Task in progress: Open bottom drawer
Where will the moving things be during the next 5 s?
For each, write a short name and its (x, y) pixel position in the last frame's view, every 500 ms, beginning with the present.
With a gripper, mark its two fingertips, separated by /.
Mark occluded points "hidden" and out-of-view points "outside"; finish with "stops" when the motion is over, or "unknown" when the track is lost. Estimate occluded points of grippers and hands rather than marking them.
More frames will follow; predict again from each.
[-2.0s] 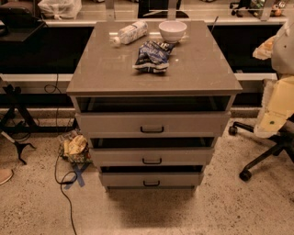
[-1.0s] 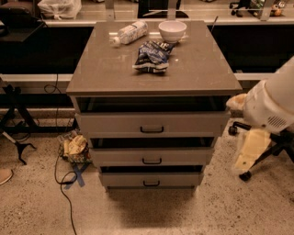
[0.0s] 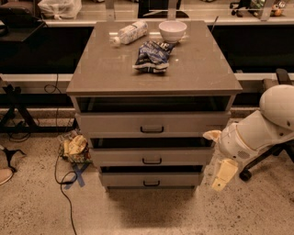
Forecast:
white robot gripper with yellow fingers: (204, 135)/(215, 190) (205, 146)/(220, 196) (206, 157)/(224, 203) (203, 165)/(220, 210) (195, 172)/(213, 217) (184, 181)/(202, 225) (175, 186)/(192, 230) (172, 184)/(182, 227) (170, 179)/(173, 219) (169, 177)/(172, 217) (168, 173)/(170, 211)

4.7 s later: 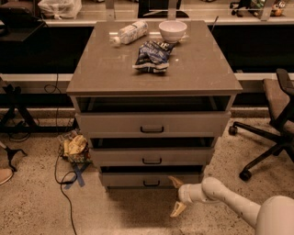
white robot gripper with yellow fingers: (169, 177)/(171, 216) (168, 171)/(170, 209) (168, 168)/(169, 205) (170, 167)/(169, 203) (170, 170)/(169, 199) (170, 174)/(169, 194) (170, 179)/(169, 189) (170, 179)/(170, 189) (171, 177)/(170, 192) (172, 175)/(170, 196) (173, 171)/(170, 201)

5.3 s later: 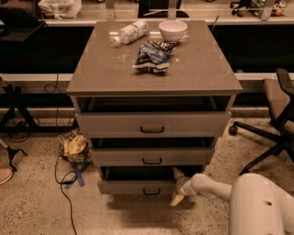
gray drawer with black handle: (151, 181) (151, 181) (151, 181) (151, 182) (151, 185) stops
white robot gripper with yellow fingers: (174, 168)/(170, 205) (173, 168)/(171, 202) (172, 173)/(171, 197) (174, 178)/(173, 193) (178, 183)/(177, 196) (179, 186)/(178, 199) (181, 189)/(178, 202) (182, 184)/(179, 203) (185, 177)/(179, 211) (183, 178)/(180, 216) (177, 182)/(180, 220)

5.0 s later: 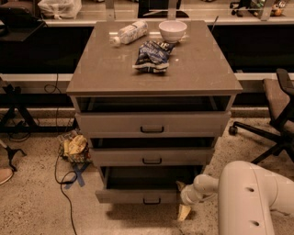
gray drawer with black handle: (151, 185) (151, 185) (151, 186) (151, 190) (152, 191) (152, 191) (152, 192) stops
white robot gripper with yellow fingers: (177, 182)/(180, 220) (174, 185)/(178, 219) (173, 188)/(175, 213) (174, 193)/(175, 209) (175, 197)/(175, 211) (175, 197)/(175, 211) (175, 197)/(175, 212) (175, 193)/(178, 221) (175, 189)/(181, 230) (176, 192)/(182, 233) (177, 199)/(180, 230)

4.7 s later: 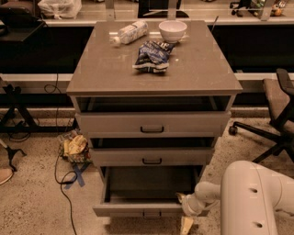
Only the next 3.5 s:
gray drawer with black handle: (152, 192) (152, 194) (152, 196) (152, 198) (152, 199) stops
white robot gripper with yellow fingers: (177, 194)/(182, 233) (177, 202)/(179, 227) (177, 207)/(178, 220) (178, 210)/(179, 223) (180, 213)/(181, 227) (180, 215)/(181, 229) (180, 215)/(181, 230) (180, 214)/(183, 232)

